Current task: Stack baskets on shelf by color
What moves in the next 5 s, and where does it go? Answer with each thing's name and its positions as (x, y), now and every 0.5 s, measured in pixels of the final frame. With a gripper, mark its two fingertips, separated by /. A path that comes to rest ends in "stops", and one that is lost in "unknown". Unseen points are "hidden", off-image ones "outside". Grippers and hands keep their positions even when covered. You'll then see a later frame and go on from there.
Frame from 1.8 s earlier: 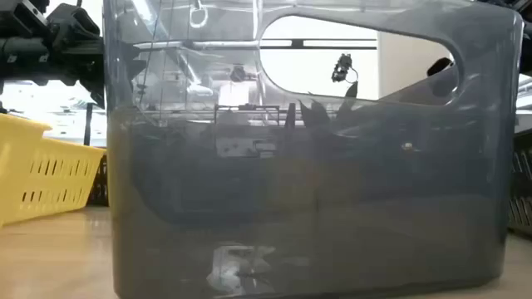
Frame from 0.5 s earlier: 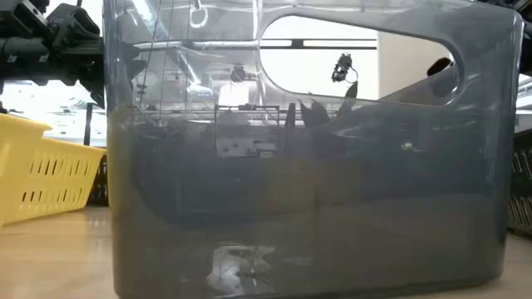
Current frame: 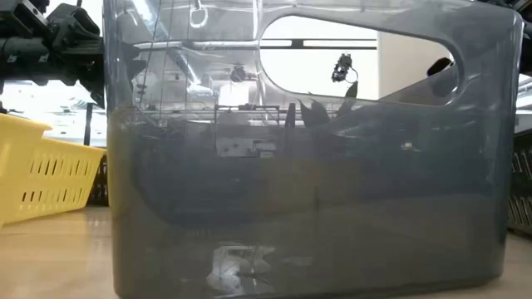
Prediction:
translucent gray bin: hidden hidden hidden hidden hidden hidden hidden hidden (518, 109) (508, 91) (497, 73)
robot's right gripper: (433, 19)/(431, 21) (420, 25)/(419, 27) (420, 17)/(418, 20) (446, 85)/(446, 85) outside outside outside outside outside outside (510, 47)/(510, 47)

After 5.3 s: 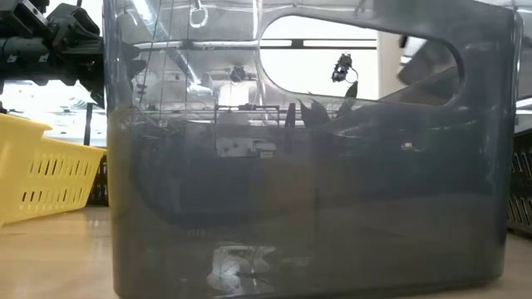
translucent gray bin: (490, 62) (445, 81) (425, 101) (436, 115) (450, 139) (454, 149) stops
robot's right gripper: (444, 65)/(444, 65) (384, 94)/(384, 94) (382, 113)/(382, 113) (401, 122)/(401, 122) (425, 137)/(423, 138) (417, 158)/(412, 159) (410, 126)/(402, 129) (363, 107)/(352, 116) (312, 24)/(306, 41) (237, 55)/(232, 69) (226, 109)/(221, 120)

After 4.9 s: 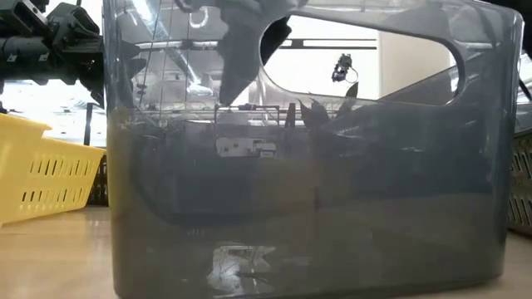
translucent gray bin: (309, 145) (309, 145) (317, 143) (337, 79) (351, 25) (401, 32) (428, 77) (455, 122) (460, 126) stops
robot's right gripper: (228, 97)/(224, 107) (244, 179)/(238, 180) (246, 181)/(246, 181) (255, 128)/(254, 129) (293, 47)/(293, 48) (355, 64)/(355, 65) (389, 87)/(388, 87) (415, 115)/(414, 116) (424, 138)/(418, 139) (420, 107)/(412, 113) (451, 73)/(431, 85)

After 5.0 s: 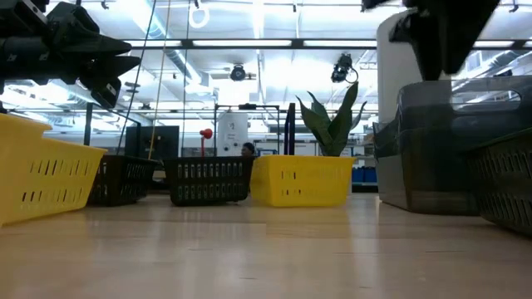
translucent gray bin: (461, 130) (461, 130) (455, 111) (449, 92) (433, 73) (380, 56) (326, 38) (299, 35) (278, 25) (269, 32) (260, 39)
translucent gray bin: (455, 153) (455, 153) (450, 133) (445, 114) (430, 94) (375, 76) (320, 58) (293, 53) (272, 41) (263, 46) (254, 52)
translucent gray bin: (451, 172) (451, 172) (446, 153) (441, 134) (426, 115) (371, 95) (315, 76) (288, 71) (264, 56) (256, 60) (248, 64)
robot's right gripper: (451, 73)/(431, 85) (472, 84)/(448, 92) (492, 146)/(470, 147) (487, 165)/(481, 165) (438, 71)/(437, 72) (369, 13)/(367, 15) outside outside outside (245, 22)/(245, 23) (243, 38)/(243, 39)

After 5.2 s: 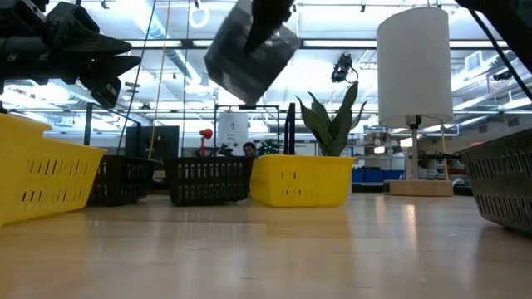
translucent gray bin: (256, 42) (254, 62) (252, 83) (255, 99) (258, 101) (263, 104) (261, 117) (252, 134) (255, 136) (264, 138) (269, 137)
translucent gray bin: (250, 54) (249, 73) (247, 92) (250, 108) (254, 111) (258, 114) (258, 127) (251, 144) (254, 146) (264, 147) (269, 147)
translucent gray bin: (244, 66) (243, 84) (242, 103) (245, 118) (249, 121) (254, 124) (255, 138) (249, 155) (254, 157) (264, 157) (269, 157)
robot's right gripper: (246, 52)/(246, 52) (245, 73)/(245, 74) (243, 99)/(243, 99) (248, 109)/(247, 109) (250, 110)/(250, 110) (261, 122)/(260, 122) (258, 120)/(258, 121) (250, 118)/(249, 120) (249, 128)/(250, 128) (262, 133)/(262, 133) (267, 121)/(268, 121)

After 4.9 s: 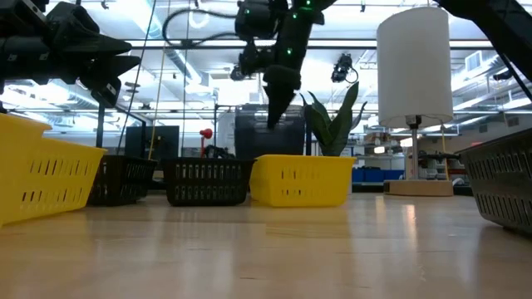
robot's left gripper: (140, 63)/(132, 51) (140, 63)/(132, 51) (140, 63)/(132, 52) (140, 63)/(132, 52) (140, 63)/(132, 52) (140, 63)/(132, 52) (123, 44)/(111, 26) (133, 38)/(123, 20) (56, 50)/(37, 24) outside outside
robot's right gripper: (269, 128)/(269, 128) (254, 94)/(256, 97) (238, 61)/(243, 69) (230, 68)/(240, 81) (185, 8)/(203, 37) (211, 8)/(224, 26) (264, 1)/(270, 10) (277, 53)/(279, 55) (291, 60)/(292, 64) (312, 43)/(312, 50) (305, 27)/(305, 34)

